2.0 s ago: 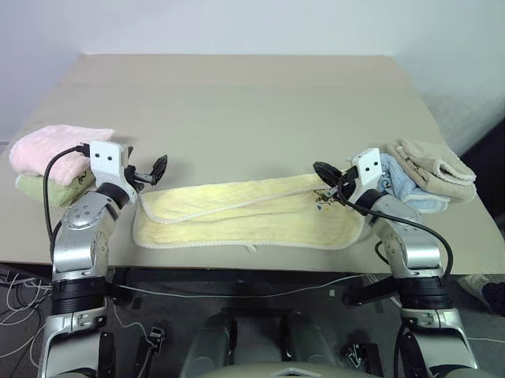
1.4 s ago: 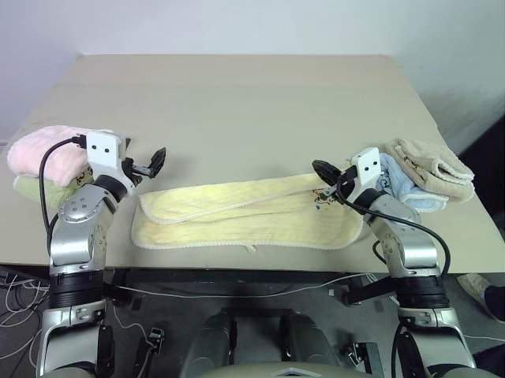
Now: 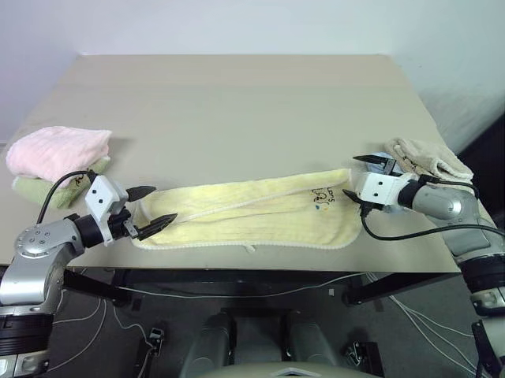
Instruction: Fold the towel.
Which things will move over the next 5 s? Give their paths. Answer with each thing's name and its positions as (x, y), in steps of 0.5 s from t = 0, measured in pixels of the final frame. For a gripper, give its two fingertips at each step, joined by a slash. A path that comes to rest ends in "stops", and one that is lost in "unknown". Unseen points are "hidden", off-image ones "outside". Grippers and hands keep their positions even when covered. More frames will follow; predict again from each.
yellow towel: (250, 214) (250, 214) (248, 214) (245, 214) (245, 214) (245, 214) (249, 176) (254, 130) (248, 175) (250, 194) (250, 193)
left gripper: (156, 187)/(178, 213) (147, 195)/(167, 221) (146, 194)/(159, 225) (145, 191)/(151, 228) (158, 210)/(156, 225) (156, 217)/(155, 221) (145, 169)/(145, 174) (133, 119)/(133, 124) (133, 183)/(133, 187) (128, 208)/(128, 212) (144, 178)/(145, 181)
right gripper: (342, 190)/(353, 158) (335, 187)/(335, 161) (329, 184)/(329, 171) (324, 181)/(322, 176) (324, 181)/(323, 176) (324, 181)/(323, 176) (347, 147)/(346, 142) (374, 104)/(374, 99) (370, 175)/(370, 171) (370, 210)/(371, 205) (348, 176)/(348, 172)

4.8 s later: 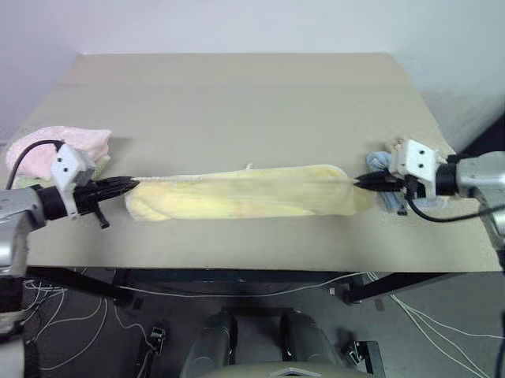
yellow towel: (249, 195) (251, 190) (252, 190) (252, 190) (251, 190) (250, 190) (254, 190) (281, 185) (262, 187) (248, 190) (247, 191)
left gripper: (139, 180)/(139, 183) (152, 175)/(153, 178) (137, 162)/(154, 175) (135, 152)/(162, 176) (174, 175)/(194, 203) (214, 198)/(226, 230) (211, 200)/(223, 233) (211, 197)/(224, 229) (213, 195)/(227, 227) (215, 196)/(229, 228) (199, 189)/(219, 213)
right gripper: (354, 183)/(354, 180) (339, 164)/(339, 160) (346, 156)/(362, 139) (346, 164)/(373, 147) (342, 172)/(361, 176) (339, 180)/(348, 204) (347, 187)/(352, 198) (379, 170)/(381, 175) (315, 179)/(317, 181) (268, 192)/(270, 194) (268, 184)/(274, 178)

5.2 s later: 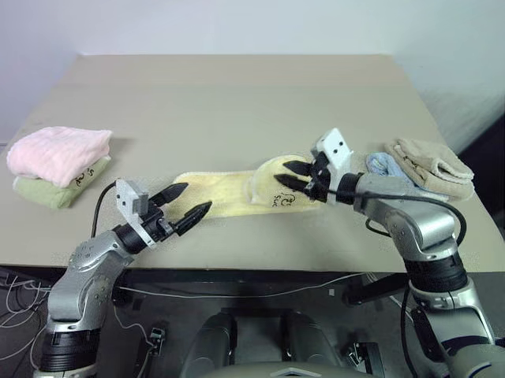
yellow towel: (248, 191) (248, 191) (248, 191) (248, 191) (245, 188) (218, 184) (230, 185) (233, 187) stops
left gripper: (189, 183)/(212, 202) (182, 210)/(204, 204) (188, 206)/(192, 198) (183, 197)/(186, 184) (173, 194)/(174, 189) (152, 160)/(155, 158) (232, 182)/(233, 183) (250, 188)/(255, 192) (234, 176)/(248, 184) (221, 182)/(226, 186) (204, 172)/(206, 174)
right gripper: (274, 176)/(282, 164) (270, 184)/(271, 182) (265, 165)/(267, 163) (267, 157)/(269, 154) (269, 158)/(271, 155) (280, 152)/(282, 149) (290, 152)/(292, 149) (292, 155)/(294, 152) (288, 157)/(290, 154) (258, 186)/(260, 183) (264, 190)/(270, 184)

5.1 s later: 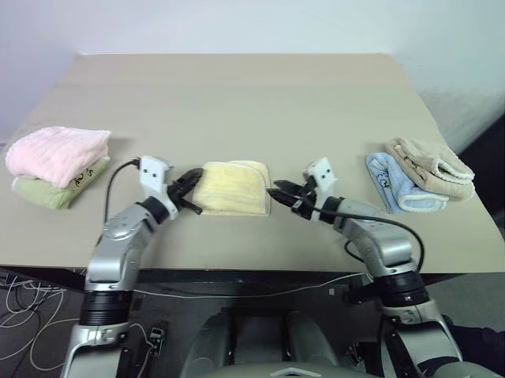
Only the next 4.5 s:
yellow towel: (233, 188) (231, 189) (220, 190) (218, 190) (248, 172) (392, 121) (451, 130) (445, 149) (448, 151) (451, 152)
left gripper: (200, 169)/(203, 171) (168, 184)/(170, 186) (170, 188)/(172, 190) (172, 190)/(174, 192) (178, 191)/(180, 193) (201, 189)/(203, 192) (216, 189)/(217, 192) (219, 193)/(219, 196) (217, 193)/(219, 197) (206, 191)/(207, 195)
right gripper: (267, 190)/(274, 182) (261, 190)/(264, 192) (243, 187)/(247, 191) (229, 190)/(234, 193) (262, 173)/(264, 175) (403, 121)/(405, 125) (458, 128)/(461, 134) (447, 146)/(452, 153) (477, 138)/(487, 150) (339, 143)/(372, 139)

